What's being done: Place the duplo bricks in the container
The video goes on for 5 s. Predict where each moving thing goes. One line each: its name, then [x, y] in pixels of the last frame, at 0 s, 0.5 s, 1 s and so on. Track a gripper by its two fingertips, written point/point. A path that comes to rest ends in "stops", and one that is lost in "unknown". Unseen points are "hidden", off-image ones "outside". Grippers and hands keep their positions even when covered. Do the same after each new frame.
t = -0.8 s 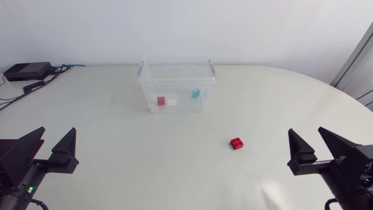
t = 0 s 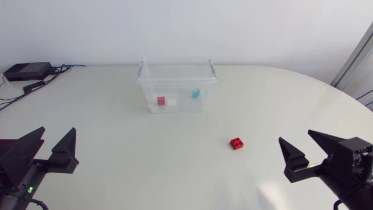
red duplo brick: [237, 143] [237, 143] [237, 143] hidden [237, 143] [237, 143] [233, 128] [226, 100] [211, 70] [191, 55] [190, 74]
robot's right gripper: [275, 141]/[305, 134] [257, 134]/[282, 126] [238, 144]/[260, 136] [230, 151]/[250, 143] [228, 149]/[247, 141] [232, 149]/[243, 145] [234, 146]/[241, 144] [223, 110]/[230, 108] [207, 71]/[215, 70] [187, 58]/[194, 57] [187, 49]/[210, 45]

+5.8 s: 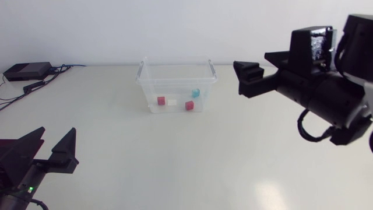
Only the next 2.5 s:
robot's right gripper: [231, 68]/[263, 59] [270, 95]/[306, 83] [288, 119]/[324, 110] [254, 149]/[284, 132] [253, 148]/[283, 130] [273, 136]/[305, 127]

